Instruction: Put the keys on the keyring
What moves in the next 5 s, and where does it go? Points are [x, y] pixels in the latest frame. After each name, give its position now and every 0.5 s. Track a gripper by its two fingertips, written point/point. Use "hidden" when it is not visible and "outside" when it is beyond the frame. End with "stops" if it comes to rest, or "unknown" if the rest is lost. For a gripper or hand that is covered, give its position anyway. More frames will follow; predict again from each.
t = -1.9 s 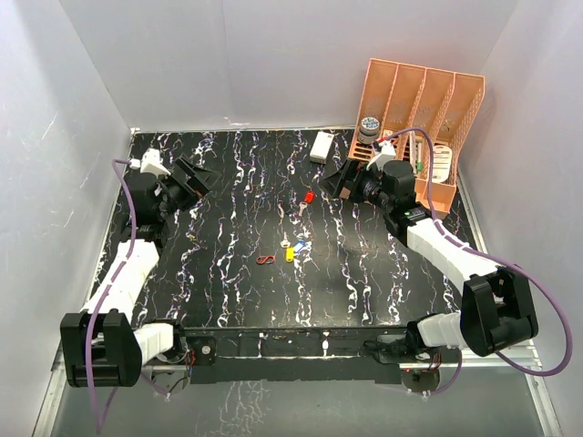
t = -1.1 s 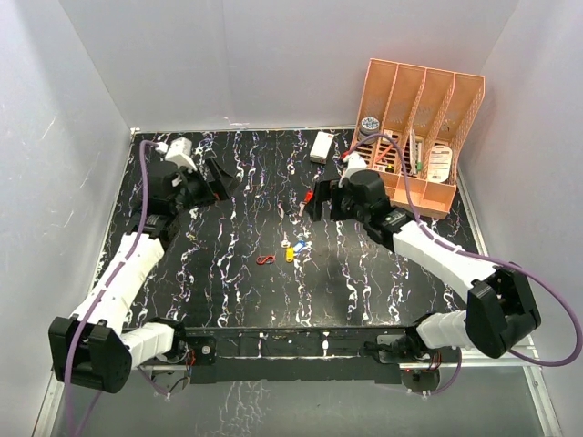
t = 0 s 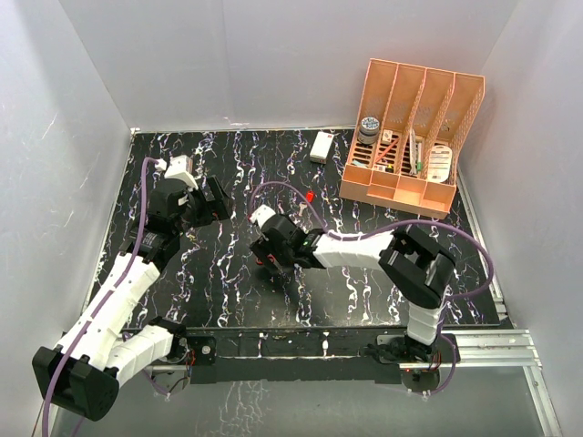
red S-shaped carabiner keyring: [265, 260] hidden hidden [259, 238] stops
robot's left gripper: [203, 208]/[233, 201] [202, 208]/[232, 201] [201, 208]/[231, 201] [201, 208]/[231, 201] [204, 214]/[234, 207] [219, 221]/[246, 214] [236, 233]/[264, 230] [238, 231]/[266, 229] [239, 234]/[268, 233] stops
robot's right gripper: [268, 261]/[287, 242] [267, 260]/[287, 241] [263, 246]/[284, 228] [268, 230]/[290, 214] [279, 206]/[309, 193] [296, 192]/[329, 187] [301, 190]/[335, 185] [302, 188]/[336, 184] stops

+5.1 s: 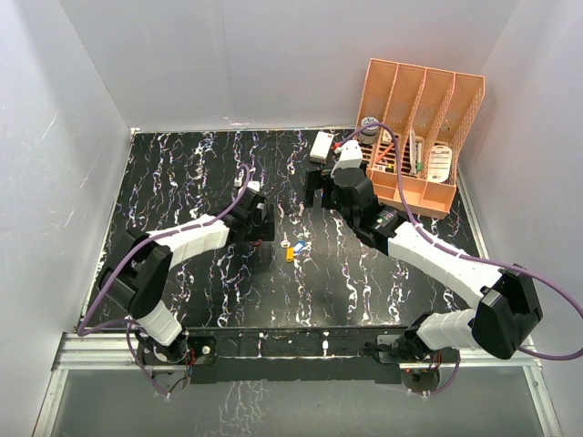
robot's left gripper: [241, 234]/[269, 234] [245, 235]/[269, 236] [249, 235]/[266, 236] [250, 237]/[266, 238] [251, 237]/[264, 237] [251, 237]/[263, 237] [252, 237]/[262, 237] [252, 237]/[262, 237] [252, 237]/[262, 237] stops

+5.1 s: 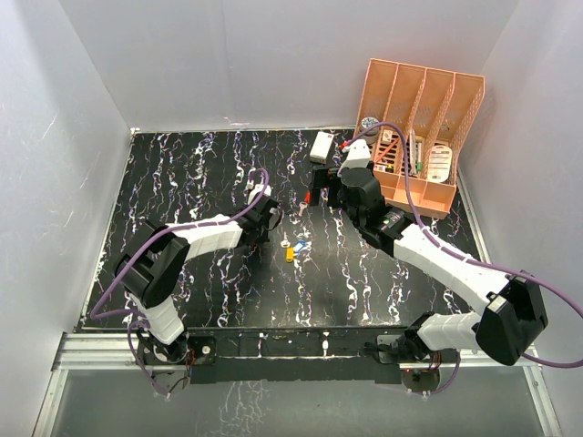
red S-shaped carabiner keyring: [259, 238] hidden hidden [269, 210] [273, 214] [281, 219] [283, 215] [274, 210] [270, 212] [269, 208] [268, 203]
robot's left gripper: [256, 235]/[257, 235] [252, 235]/[254, 235] [255, 219]/[256, 219] [260, 209]/[261, 209] [274, 209]/[275, 209] [280, 216]/[281, 216] [284, 211]/[284, 211] [273, 210]/[273, 209] [271, 210]/[271, 210] [269, 203]/[269, 203] [267, 200]/[267, 199]
robot's right gripper: [310, 184]/[345, 181] [311, 184]/[345, 180] [312, 185]/[347, 181] [316, 182]/[351, 179] [319, 185]/[353, 183] [319, 185]/[354, 183] [319, 189]/[353, 186] [319, 188]/[354, 186] [316, 192]/[350, 189] [312, 201]/[344, 198] [310, 209]/[337, 206]

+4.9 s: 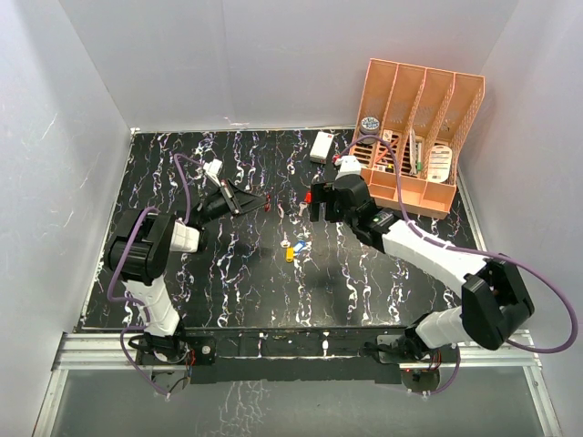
red S-shaped carabiner keyring: [268, 202] [270, 211] [282, 228] [285, 233] [286, 232] [289, 235] [292, 239] stops
robot's left gripper: [267, 199]/[267, 199] [271, 208]/[271, 208] [284, 226]/[284, 225] [286, 229]/[286, 229] [288, 224]/[288, 224] [290, 230]/[290, 230] [290, 236]/[291, 236] stops
robot's right gripper: [310, 206]/[339, 203] [309, 211]/[336, 208] [315, 200]/[343, 199] [319, 198]/[348, 197] [320, 197]/[349, 196] [321, 196]/[351, 195] stops

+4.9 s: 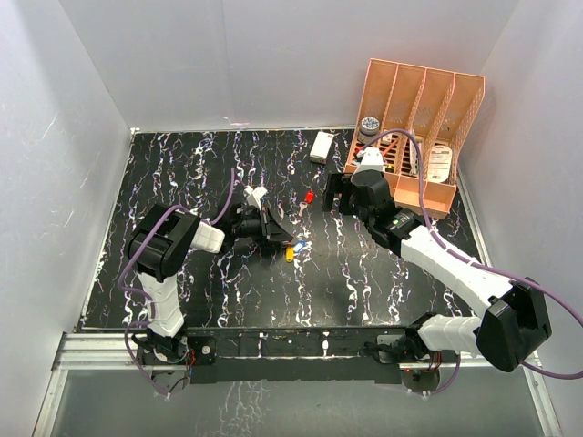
red S-shaped carabiner keyring: [292, 241] [292, 242] [291, 241] [291, 239] [293, 229] [288, 209] [275, 202] [269, 200] [266, 203] stops
key with yellow tag: [288, 251] [288, 251] [288, 251] [289, 250] [292, 240] [285, 221] [275, 214] [268, 213] [267, 216] stops
robot's left gripper: [292, 238]/[292, 238] [292, 238]/[293, 238] [293, 236]/[294, 236] [294, 233]/[295, 233] [294, 227]/[295, 227] [288, 207]/[288, 208] [271, 197]/[272, 197] [268, 197]/[268, 197] [264, 199]/[265, 199] stops
robot's right gripper: [324, 194]/[354, 193] [325, 193]/[354, 193] [325, 193]/[355, 193] [325, 194]/[355, 194] [328, 194]/[357, 194] [326, 203]/[353, 203] [311, 228]/[331, 226] [300, 207]/[314, 206] [303, 210]/[315, 210] [302, 206]/[312, 207] [303, 202]/[311, 202]

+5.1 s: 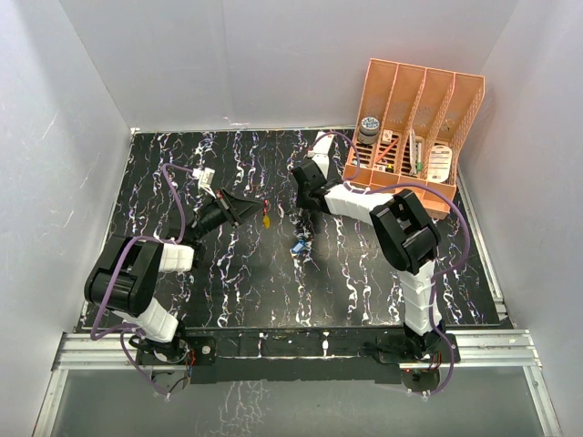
red S-shaped carabiner keyring: [266, 207] [265, 207] [265, 207] [266, 206] [269, 198] [271, 194] [273, 196] [277, 198] stops
key with yellow tag: [266, 219] [265, 219] [266, 220] [267, 219] [269, 212] [271, 209] [273, 211] [277, 213] stops
key with red tag: hidden hidden hidden hidden [302, 208] [291, 209] [287, 208] [287, 210] [291, 209] [287, 205] [284, 201]
robot's left gripper: [265, 203]/[265, 203] [264, 203]/[264, 203] [264, 203]/[264, 203] [265, 206]/[266, 206] [267, 195]/[268, 195] [270, 192]/[270, 192] [273, 195]/[274, 195] [276, 195]/[277, 195] stops
robot's right gripper: [304, 202]/[311, 202] [307, 201]/[309, 201] [311, 202]/[313, 202] [315, 199]/[317, 199] [303, 203]/[305, 203] [291, 205]/[292, 204] [286, 203]/[287, 203] [290, 209]/[291, 208] [293, 204]/[294, 203] [287, 200]/[288, 199] [284, 199]/[284, 197]

